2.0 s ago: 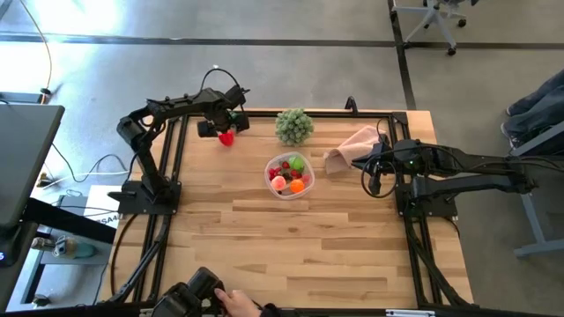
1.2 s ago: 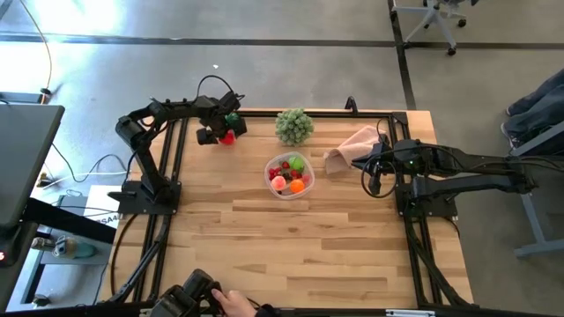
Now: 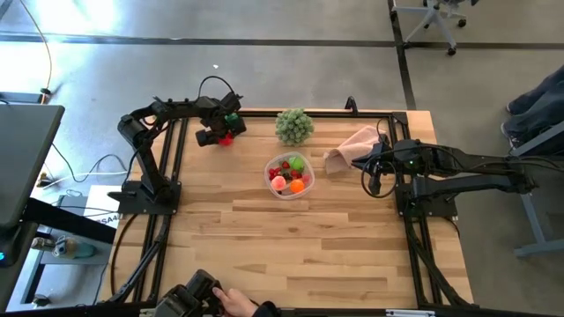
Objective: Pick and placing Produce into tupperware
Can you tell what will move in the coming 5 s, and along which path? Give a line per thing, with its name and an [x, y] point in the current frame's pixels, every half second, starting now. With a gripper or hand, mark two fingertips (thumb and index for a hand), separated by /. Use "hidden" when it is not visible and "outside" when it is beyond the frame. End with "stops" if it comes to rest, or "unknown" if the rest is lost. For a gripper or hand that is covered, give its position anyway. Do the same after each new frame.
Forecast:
red toy fruit: [227, 137] [227, 137] [227, 137] [227, 137] [227, 137] [227, 136] [234, 137] [253, 148] [271, 159] [283, 167] [286, 170]
robot's left gripper: [220, 144]/[233, 139] [220, 144]/[233, 140] [220, 143]/[232, 139] [220, 143]/[232, 139] [220, 143]/[232, 139] [220, 143]/[232, 139] [227, 140]/[240, 137] [249, 147]/[261, 147] [274, 155]/[286, 158] [282, 164]/[294, 169] [281, 166]/[294, 171]

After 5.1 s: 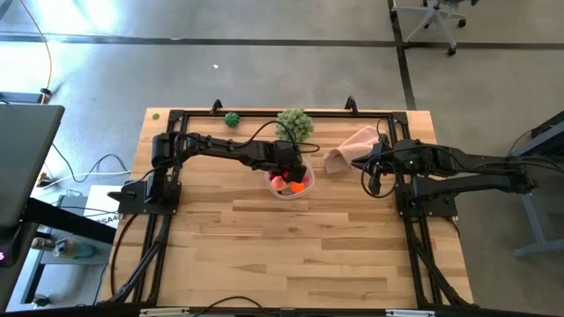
robot's left gripper: [281, 166]/[294, 171] [280, 166]/[295, 172] [282, 163]/[297, 170] [263, 143]/[279, 150] [232, 118]/[248, 122] [226, 113]/[241, 115] [224, 117]/[241, 118] [220, 116]/[240, 118] [226, 121]/[244, 123] stops

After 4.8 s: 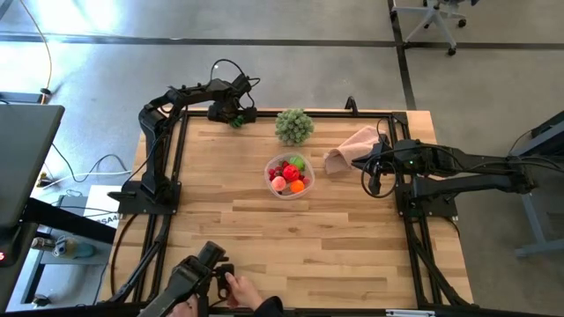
green striped toy watermelon: [236, 120] [236, 120] [236, 120] [236, 121] [238, 129] [245, 134] [254, 141] [262, 147] [265, 154] [258, 152] [255, 151]
hand on the right: [227, 274]/[227, 294] [227, 274]/[227, 294] [227, 274]/[227, 295] [227, 277]/[228, 297] [230, 292]/[231, 308] [238, 310]/[240, 315] outside outside outside outside outside
robot's left gripper: [228, 123]/[243, 124] [229, 123]/[243, 124] [229, 123]/[242, 124] [228, 125]/[242, 125] [229, 134]/[244, 135] [237, 134]/[251, 137] [249, 148]/[260, 151] [250, 146]/[262, 149] [255, 143]/[273, 149] [252, 146]/[272, 150] [248, 148]/[267, 152]

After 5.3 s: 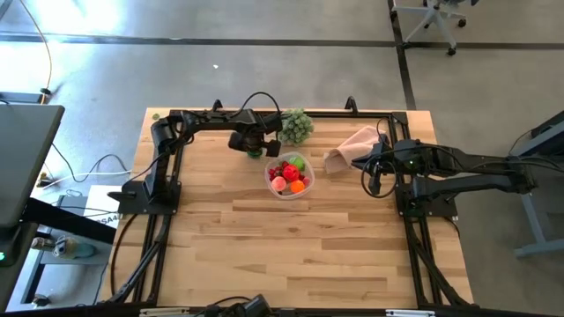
green striped toy watermelon: [254, 151] [257, 151] [259, 151] [260, 151] [259, 151] [259, 150] [259, 148] [268, 156] [278, 165] stops
robot's left gripper: [247, 151]/[266, 155] [248, 149]/[267, 154] [250, 150]/[268, 154] [253, 150]/[267, 153] [252, 151]/[266, 154] [252, 151]/[266, 154] [253, 147]/[267, 150] [264, 154]/[279, 158] [271, 162]/[285, 168] stops

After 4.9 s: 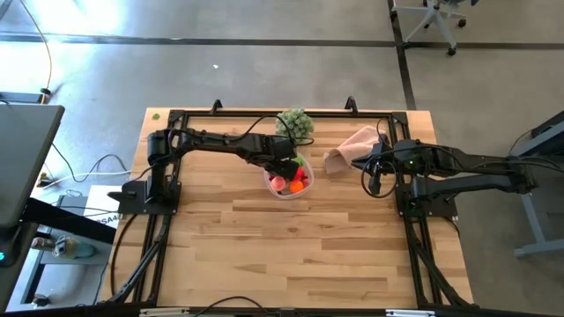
robot's left gripper: [271, 164]/[285, 169] [271, 160]/[289, 168] [280, 138]/[293, 152] [297, 132]/[302, 144] [292, 139]/[292, 140] [256, 137]/[256, 138] [220, 146]/[220, 146] [206, 152]/[206, 152] [214, 159]/[214, 159] [220, 161]/[220, 161] [221, 160]/[221, 160]
robot's right gripper: [351, 164]/[352, 162] [351, 164]/[352, 162] [351, 164]/[352, 162] [351, 164]/[352, 162] [351, 164]/[352, 162] [351, 164]/[352, 162] [351, 164]/[352, 162] [351, 164]/[352, 162] [348, 160]/[349, 158] [351, 150]/[350, 149] [387, 142]/[387, 141]

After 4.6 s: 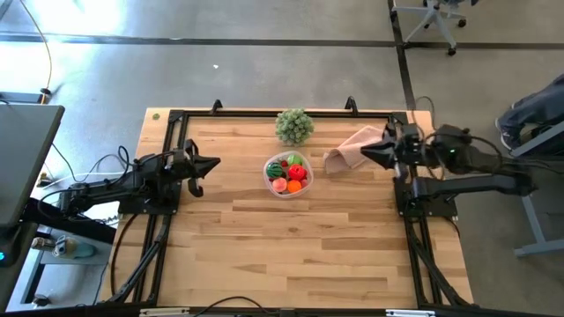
robot's right gripper: [357, 150]/[357, 149] [389, 141]/[389, 140] [390, 141]/[391, 140] [373, 153]/[373, 151] [355, 169]/[355, 168] stops

